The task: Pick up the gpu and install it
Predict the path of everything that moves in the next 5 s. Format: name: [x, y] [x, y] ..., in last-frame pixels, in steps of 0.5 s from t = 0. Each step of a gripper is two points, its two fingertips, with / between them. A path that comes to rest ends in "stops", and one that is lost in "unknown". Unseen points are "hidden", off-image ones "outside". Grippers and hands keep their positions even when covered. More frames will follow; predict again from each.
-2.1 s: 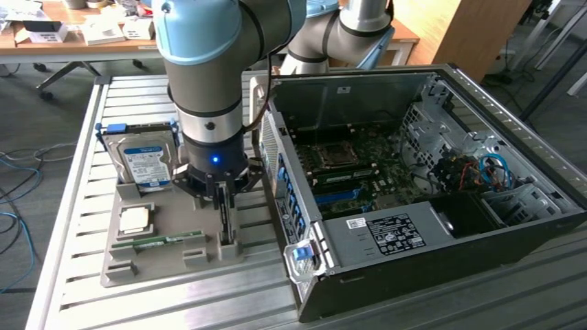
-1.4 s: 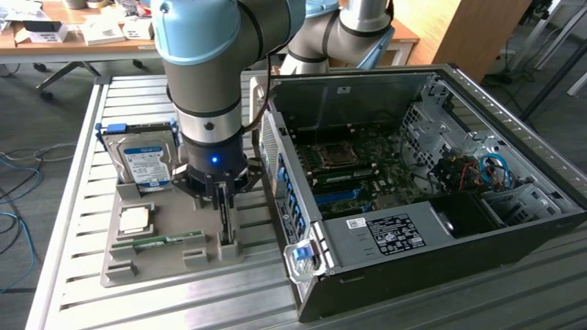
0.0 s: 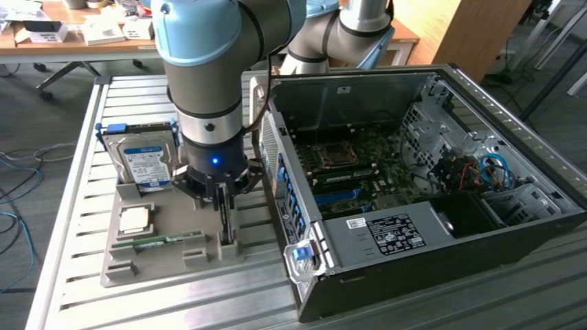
graphics card: [225, 207] [225, 207] [225, 207] [226, 207] [226, 207] [226, 207] [225, 203] [224, 198] [223, 192] [223, 186] [222, 178]
gripper: [232, 205]/[219, 207] [232, 205]/[219, 207] [232, 205]/[219, 207] [231, 205]/[221, 206] [231, 205]/[221, 206] [230, 205]/[220, 207] [230, 205]/[220, 206] [230, 201]/[220, 203] [229, 192]/[219, 194] [228, 183]/[217, 185] [228, 174]/[216, 176]

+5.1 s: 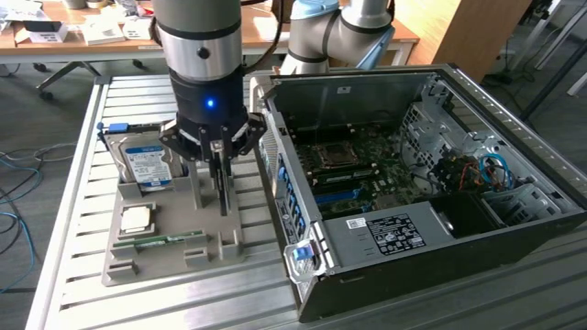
graphics card: [222, 176] [221, 171] [221, 168] [220, 166] [220, 164] [220, 163] [220, 162] [220, 160] [219, 156] [219, 153] [219, 150]
gripper: [227, 172]/[216, 174] [227, 166]/[215, 167] [227, 164]/[215, 165] [227, 163]/[215, 164] [226, 161]/[215, 163] [226, 160]/[214, 161] [226, 159]/[214, 160] [226, 156]/[214, 158] [226, 153]/[213, 154] [225, 150]/[213, 151] [225, 146]/[212, 147]

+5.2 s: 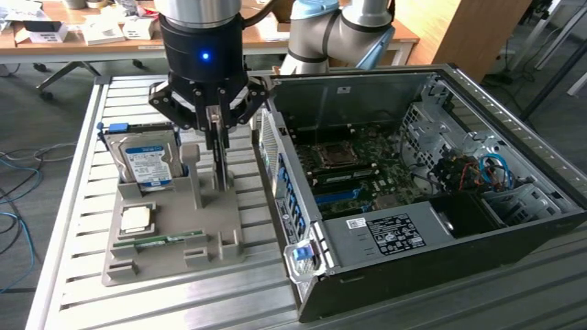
graphics card: [218, 148] [218, 145] [218, 141] [218, 136] [217, 126] [216, 117] [216, 109] [217, 107] [223, 106] [237, 105] [254, 104]
gripper: [225, 145]/[212, 146] [224, 141]/[212, 143] [224, 137]/[212, 138] [224, 132]/[211, 133] [223, 123]/[210, 124] [222, 113]/[209, 114] [221, 105]/[208, 106] [221, 104]/[208, 105] [227, 103]/[213, 104] [240, 102]/[227, 103] [257, 101]/[244, 102]

